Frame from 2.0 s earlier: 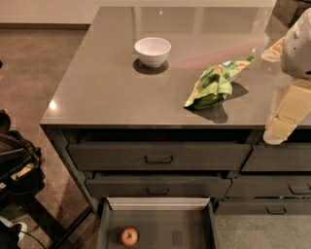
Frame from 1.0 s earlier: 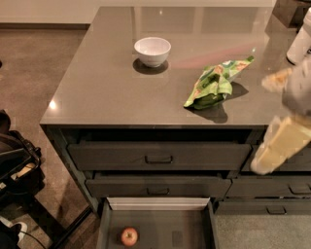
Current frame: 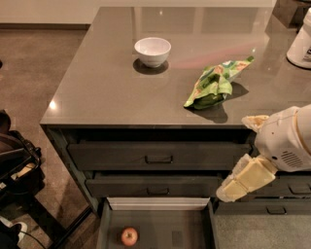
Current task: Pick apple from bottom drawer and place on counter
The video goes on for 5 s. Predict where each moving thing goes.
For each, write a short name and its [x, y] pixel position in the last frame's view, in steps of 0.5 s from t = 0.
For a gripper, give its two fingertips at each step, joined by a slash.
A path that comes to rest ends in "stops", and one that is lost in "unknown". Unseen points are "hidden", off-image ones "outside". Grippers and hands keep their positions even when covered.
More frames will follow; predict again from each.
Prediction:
robot gripper with beige fingers: [243, 120]/[221, 198] [217, 154]/[191, 223] [192, 188]/[160, 247] [190, 193]/[159, 247] [184, 210]/[153, 247] [181, 208]/[147, 247] [177, 207]/[142, 247] [178, 194]/[138, 247] [178, 188]/[140, 242] [175, 185]/[139, 238] [166, 192]/[130, 242]

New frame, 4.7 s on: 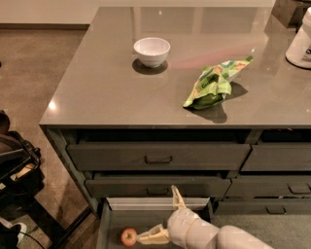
robot gripper with beige fingers: [173, 186]/[137, 238] [163, 194]/[126, 244] [158, 201]/[122, 247] [155, 207]/[120, 247] [152, 216]/[119, 247] [150, 222]/[119, 247] [151, 220]/[120, 247] [148, 221]/[117, 247] [146, 221]/[117, 247] [146, 220]/[117, 247] [145, 218]/[118, 247]

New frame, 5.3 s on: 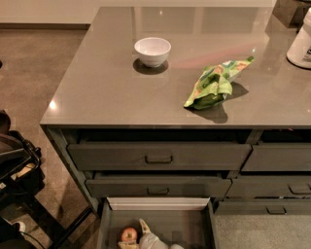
red apple: [129, 236] [130, 232] [130, 231] [132, 233] [140, 234] [150, 232] [153, 231] [160, 227] [172, 221] [172, 218] [166, 213]
robot gripper with beige fingers: [140, 219]/[119, 244] [136, 222]/[121, 239] [135, 223]/[121, 237] [137, 224]/[124, 239] [145, 225]/[132, 242] [154, 223]/[142, 240] [157, 221]/[145, 239] [163, 216]/[152, 236] [175, 209]/[163, 231] [174, 205]/[163, 229] [169, 199]/[157, 227]

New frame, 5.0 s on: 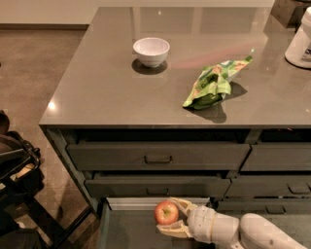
red apple: [166, 213] [162, 209] [161, 206] [165, 188] [168, 167] [168, 145] [163, 113] [146, 99] [129, 85] [114, 75] [106, 75]
robot gripper with beige fingers: [169, 199]/[157, 227] [164, 192]/[152, 224] [162, 189]/[151, 222] [164, 168]/[155, 206] [166, 145]/[158, 188] [166, 123]/[158, 168] [159, 90]/[154, 135] [141, 78]/[140, 120] [123, 66]/[126, 104] [108, 58]/[114, 94] [100, 58]/[107, 94]

